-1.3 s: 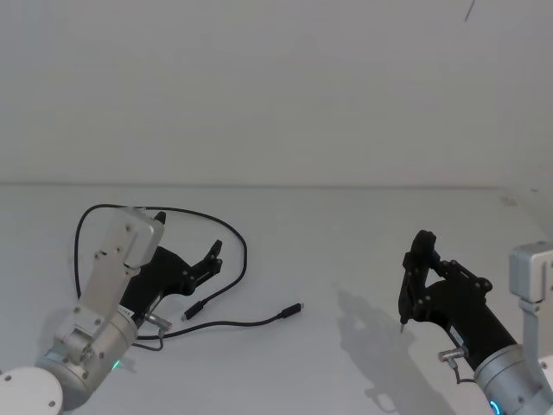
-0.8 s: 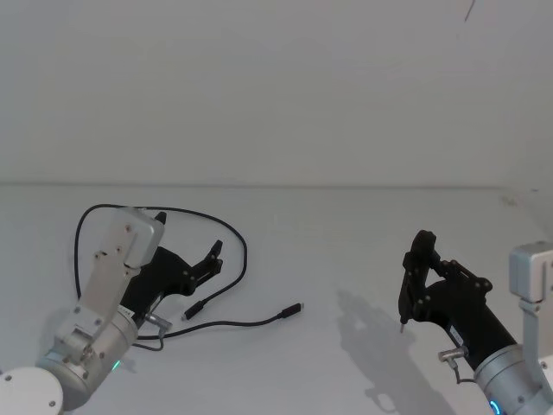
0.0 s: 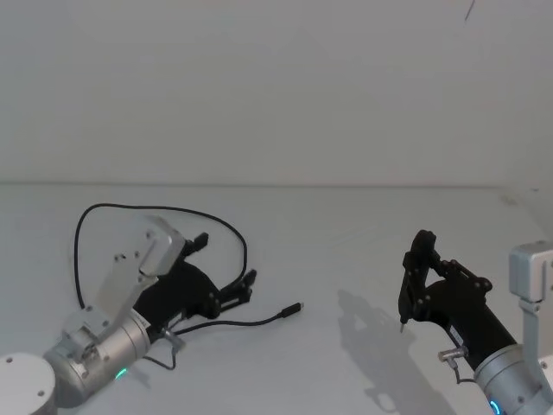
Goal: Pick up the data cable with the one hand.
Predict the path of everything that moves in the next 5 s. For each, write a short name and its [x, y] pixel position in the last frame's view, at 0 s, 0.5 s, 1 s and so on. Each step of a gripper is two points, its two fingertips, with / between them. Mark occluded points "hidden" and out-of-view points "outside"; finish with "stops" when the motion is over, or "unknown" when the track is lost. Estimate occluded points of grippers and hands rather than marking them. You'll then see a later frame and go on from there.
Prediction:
black data cable: [175, 273] [175, 273] [175, 271] [175, 269] [175, 269] [175, 270] [175, 273] [179, 275] [184, 277] [192, 278] [200, 280]
black electric screwdriver: [416, 275] [416, 275] [416, 273] [416, 271] [416, 271] [416, 271] [416, 275] [416, 275] [416, 275] [413, 264] [409, 251]
robot's left gripper: [208, 232]/[255, 269] [234, 278]/[270, 322] [230, 312]/[259, 356] [215, 292]/[244, 334] [214, 303]/[239, 345] [218, 318]/[240, 360] [222, 313]/[240, 344] [235, 323]/[242, 336] [251, 322]/[253, 325] [269, 317]/[271, 320] [277, 318]/[279, 322]
robot's right gripper: [410, 253]/[427, 248] [410, 253]/[427, 248] [410, 253]/[427, 248] [410, 253]/[427, 248] [410, 253]/[427, 248] [410, 253]/[427, 248] [410, 253]/[427, 248] [410, 253]/[427, 248] [410, 253]/[427, 248] [410, 253]/[427, 248] [408, 234]/[425, 231]

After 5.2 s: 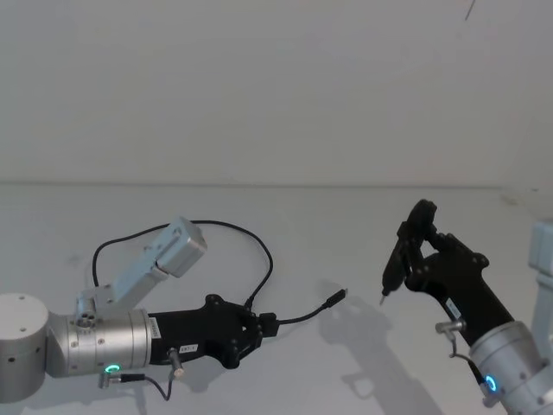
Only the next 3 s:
black electric screwdriver: [408, 246] [393, 226] [384, 221] [387, 226] [384, 233] [381, 235] [379, 229]
robot's right gripper: [406, 221]/[423, 218] [395, 200]/[411, 199] [388, 194]/[402, 194] [391, 201]/[406, 201] [388, 208]/[403, 208] [383, 214]/[397, 214] [382, 207]/[397, 207]

